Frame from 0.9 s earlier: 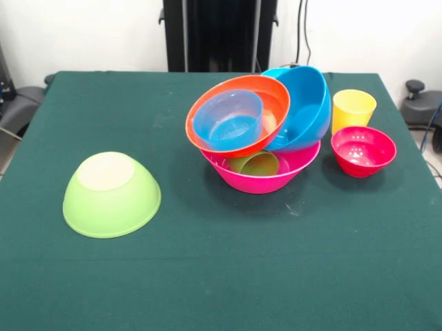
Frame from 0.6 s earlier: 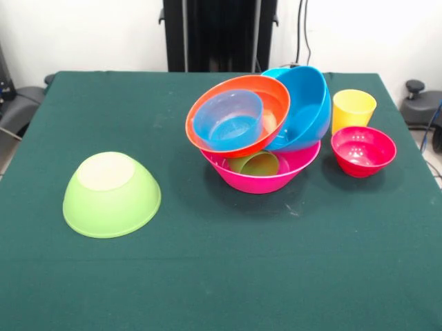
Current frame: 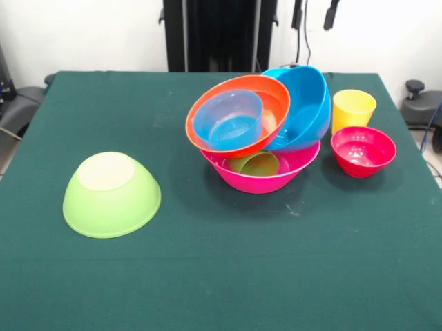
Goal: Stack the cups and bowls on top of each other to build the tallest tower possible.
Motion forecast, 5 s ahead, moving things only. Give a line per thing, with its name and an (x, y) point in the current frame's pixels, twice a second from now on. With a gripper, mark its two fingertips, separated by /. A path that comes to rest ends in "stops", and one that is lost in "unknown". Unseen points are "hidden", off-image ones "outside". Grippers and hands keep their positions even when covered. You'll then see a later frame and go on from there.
robot gripper: (295, 28)/(327, 29) (289, 49)/(319, 50) (290, 52)/(320, 52) (297, 43)/(329, 45) (297, 52)/(328, 54) (289, 58)/(320, 59) (267, 57)/(300, 59) (275, 55)/(308, 58) (278, 55)/(311, 57) (280, 53)/(313, 56) (292, 51)/(306, 53)

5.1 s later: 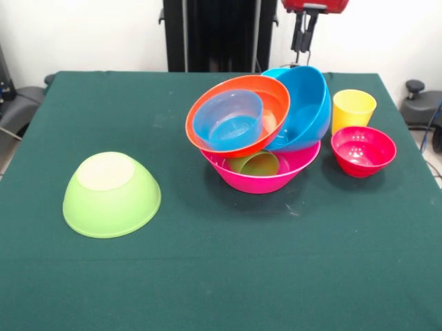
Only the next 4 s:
robot gripper: (295, 50)/(304, 52) (294, 49)/(304, 51) (288, 49)/(307, 51) (279, 48)/(311, 51) (287, 48)/(308, 50) (291, 48)/(307, 50) (279, 47)/(311, 51) (275, 50)/(307, 54) (274, 54)/(305, 59)

